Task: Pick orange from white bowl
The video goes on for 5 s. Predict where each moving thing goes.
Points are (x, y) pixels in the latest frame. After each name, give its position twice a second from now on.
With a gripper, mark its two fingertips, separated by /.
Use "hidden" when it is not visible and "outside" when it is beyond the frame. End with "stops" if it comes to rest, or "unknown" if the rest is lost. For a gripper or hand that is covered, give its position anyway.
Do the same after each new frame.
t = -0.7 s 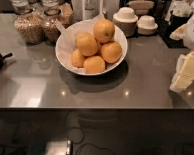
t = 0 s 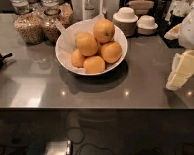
large orange: (104, 31) (104, 31) (104, 31) (104, 31) (104, 31) (104, 31) (103, 30) (103, 30) (102, 29) (101, 28) (102, 27)
robot gripper with pale yellow fingers: (170, 88)/(166, 37) (149, 74)/(140, 24) (130, 59)/(122, 10) (110, 44)/(105, 1) (103, 39)/(100, 1) (104, 41)/(101, 4) (104, 44)/(100, 12) (103, 45)/(99, 18) (100, 43)/(98, 20) (99, 40)/(97, 21) (99, 38)/(98, 19)

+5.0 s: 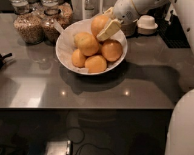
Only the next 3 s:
large orange: (102, 27) (101, 24) (103, 30) (106, 37) (108, 40) (112, 44) (119, 54)
robot gripper with pale yellow fingers: (99, 38)/(98, 19) (99, 36)/(97, 15) (101, 44)/(100, 21) (104, 52)/(102, 26) (106, 56)/(103, 27) (111, 64)/(104, 27) (118, 81)/(107, 32)

